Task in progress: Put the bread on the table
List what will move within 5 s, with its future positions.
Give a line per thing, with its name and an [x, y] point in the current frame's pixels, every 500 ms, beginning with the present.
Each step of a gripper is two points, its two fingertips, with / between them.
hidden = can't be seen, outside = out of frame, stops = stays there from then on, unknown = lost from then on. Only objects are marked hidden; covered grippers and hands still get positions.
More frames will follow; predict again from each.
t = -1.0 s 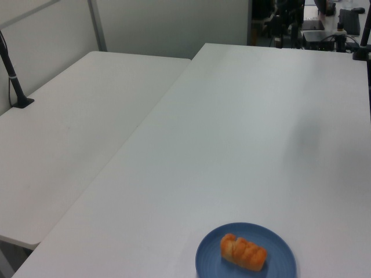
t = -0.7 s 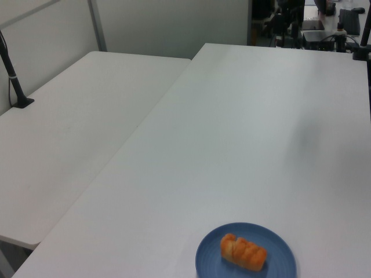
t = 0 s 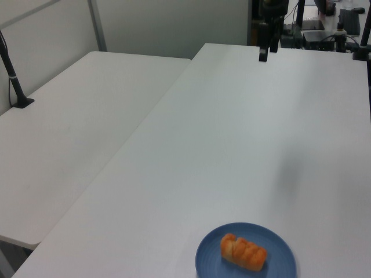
golden bread roll: [243, 253] [243, 253] [243, 253] [243, 253] [241, 246] [236, 232] [242, 147] [250, 65] [271, 40] [294, 51] [303, 69]
gripper: [272, 54]/[263, 62] [247, 99]/[234, 109] [239, 189]/[225, 209] [248, 231]/[235, 257] [250, 244]/[241, 265] [241, 247]/[239, 252] [247, 162]/[246, 165] [250, 62]/[249, 63] [274, 39]/[273, 40] [302, 54]/[301, 55] [307, 75]/[306, 78]

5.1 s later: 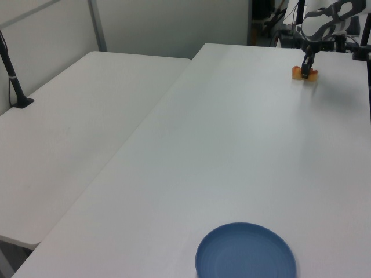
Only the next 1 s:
gripper: [307, 76]/[305, 79] [309, 70]/[305, 80] [310, 55]/[304, 64]

